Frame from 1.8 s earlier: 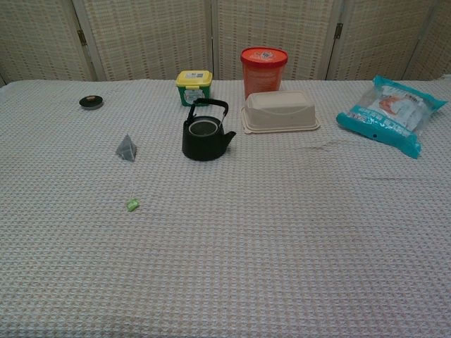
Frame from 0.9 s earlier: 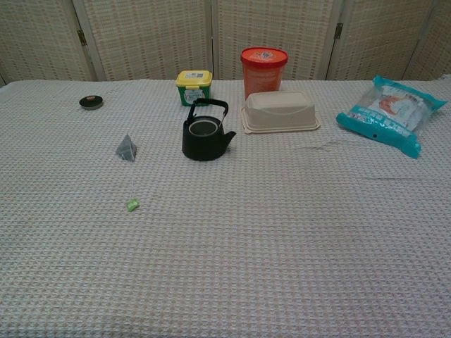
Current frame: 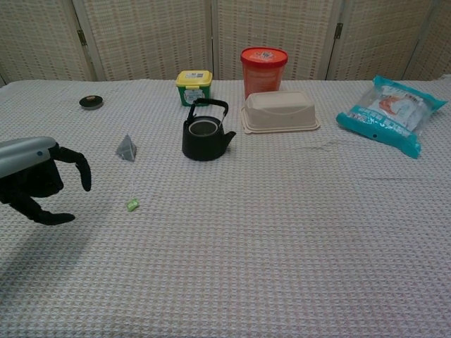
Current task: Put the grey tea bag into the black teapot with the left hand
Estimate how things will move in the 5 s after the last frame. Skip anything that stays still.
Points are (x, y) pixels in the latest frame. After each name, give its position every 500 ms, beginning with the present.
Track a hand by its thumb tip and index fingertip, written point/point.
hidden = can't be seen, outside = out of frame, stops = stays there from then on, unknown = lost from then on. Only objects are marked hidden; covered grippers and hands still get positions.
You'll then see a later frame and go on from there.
grey pyramid tea bag: (126, 149) (126, 149) (126, 149) (126, 149) (126, 149) (126, 149) (126, 149) (126, 149) (126, 148) (125, 151) (136, 162)
left robot hand: (74, 218)/(87, 190) (95, 211)/(106, 191) (120, 208)/(130, 192) (130, 208)/(137, 193) (129, 211)/(137, 196) (132, 213)/(139, 200) (134, 212)/(135, 203) (128, 207)/(125, 201) (116, 176)/(113, 169) (108, 133)/(106, 125) (121, 71)/(121, 63)

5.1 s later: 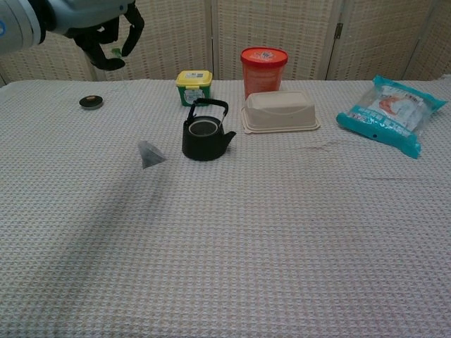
grey pyramid tea bag: (149, 154) (152, 112) (179, 102) (191, 124) (191, 117) (199, 127) stops
left robot hand: (125, 63)/(124, 56) (151, 21)/(152, 13) (171, 27)/(173, 20) (188, 39)/(191, 31) (199, 54)/(201, 46) (202, 84)/(203, 77) (212, 108)/(214, 101) (237, 117)/(244, 108) (188, 116)/(241, 106) (125, 121)/(202, 121) (131, 119)/(204, 122)

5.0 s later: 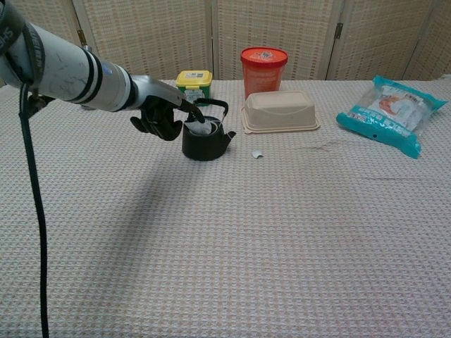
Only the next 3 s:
left robot hand: (131, 119)/(204, 122) (140, 119)/(209, 123) (139, 123)/(207, 128) (139, 131)/(205, 133) (138, 104)/(216, 106) (59, 98)/(106, 43) outside

